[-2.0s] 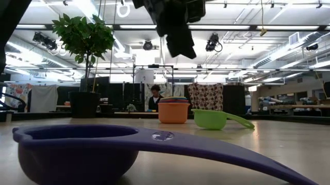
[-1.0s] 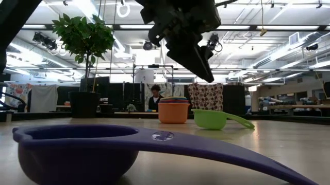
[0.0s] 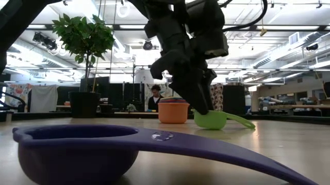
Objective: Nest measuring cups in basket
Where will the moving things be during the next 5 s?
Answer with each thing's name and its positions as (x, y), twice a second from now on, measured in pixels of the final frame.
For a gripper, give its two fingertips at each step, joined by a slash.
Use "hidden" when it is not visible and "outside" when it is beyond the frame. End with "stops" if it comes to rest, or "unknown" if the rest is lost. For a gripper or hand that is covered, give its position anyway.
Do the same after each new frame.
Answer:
green measuring cup: (217, 119) (213, 119) (201, 93) (189, 67) (178, 66) (173, 83) (173, 93) (177, 101) (180, 102) stops
stack of nested measuring cups with orange outer cup: (173, 110) (173, 110) (173, 110) (173, 110) (173, 110) (173, 110) (174, 111) (178, 110) (180, 111) stops
robot's left gripper: (212, 115)/(207, 116) (211, 125)/(206, 127) (219, 117)/(218, 117) (209, 55)/(210, 55) (184, 68)/(185, 68) (181, 87)/(182, 87) (184, 100)/(185, 99) (183, 102)/(187, 102) (184, 91)/(189, 90) (167, 61)/(171, 57) (155, 49)/(158, 45)

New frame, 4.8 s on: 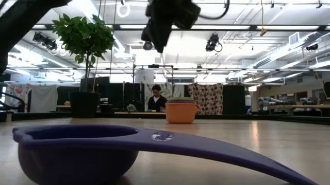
purple measuring cup: (124, 152) (124, 152) (124, 152) (124, 152) (124, 152) (124, 152) (121, 152) (116, 152) (110, 153) (114, 148) (120, 157)
robot's left gripper: (159, 53)/(162, 49) (147, 39)/(148, 34) (138, 22)/(138, 22) (138, 14)/outside (108, 71)/(99, 57) (103, 109)/(88, 103) (121, 128)/(107, 126) (130, 128)/(116, 130) (136, 130)/(124, 133) (119, 145)/(99, 151) (100, 180)/outside

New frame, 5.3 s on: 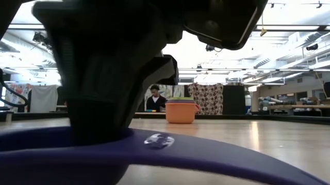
purple measuring cup: (120, 159) (155, 127) (189, 74) (179, 73) (186, 72) (184, 84) (185, 89) (183, 95) (183, 97) (181, 97) (179, 98)
robot's left gripper: outside (141, 137)/(140, 137) (176, 80)/(177, 80) (172, 77)/(172, 76) (178, 77)/(179, 77) (176, 88)/(177, 88) (175, 92)/(176, 92) (175, 97)/(176, 97) (174, 101)/(177, 100) (173, 100)/(181, 97) (169, 91)/(177, 89)

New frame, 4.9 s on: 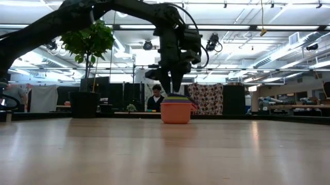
robot's left gripper: (169, 96)/(176, 94) (166, 80)/(173, 77) (154, 72)/(159, 70) (148, 42)/(152, 39) (148, 32)/(152, 27) (148, 32)/(152, 26) (152, 18)/(154, 8) (151, 20)/(154, 10) (143, 22)/(145, 15) (137, 52)/(140, 46) (160, 69)/(163, 63)
robot's right gripper: outside outside outside (223, 13)/(223, 16) (216, 52)/(216, 52) (218, 73)/(215, 72) (210, 96)/(204, 90) (204, 105)/(198, 98) (202, 93)/(198, 86) (203, 48)/(202, 44) (211, 21)/(211, 18)

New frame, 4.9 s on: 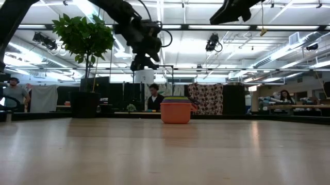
robot's left gripper: (155, 69)/(158, 62) (164, 68)/(168, 61) (171, 72)/(176, 69) (174, 66)/(180, 64) (162, 73)/(167, 72) (150, 71)/(156, 71) (142, 65)/(147, 65) stops
robot's right gripper: (210, 24)/(210, 21) (211, 19)/(211, 16) (211, 19)/(211, 16) (216, 29)/(215, 26) (212, 51)/(206, 45) (209, 84)/(200, 76) (200, 100)/(193, 90) (196, 102)/(189, 93) (195, 87)/(188, 79) (200, 94)/(191, 88) (200, 101)/(192, 93)

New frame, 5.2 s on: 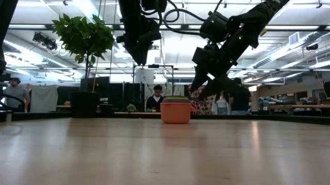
purple measuring cup: (181, 100) (181, 100) (180, 100) (180, 100) (179, 100) (179, 100) (179, 100) (177, 100) (176, 99) (175, 99) (173, 97)
robot's right gripper: (197, 100)/(190, 92) (191, 96)/(186, 88) (192, 93)/(186, 83) (197, 99)/(189, 91) (197, 104)/(190, 94) (197, 104)/(191, 94) (193, 110)/(187, 98) (187, 114)/(183, 102) (186, 113)/(182, 101) (184, 112)/(180, 100) (180, 105)/(178, 93)

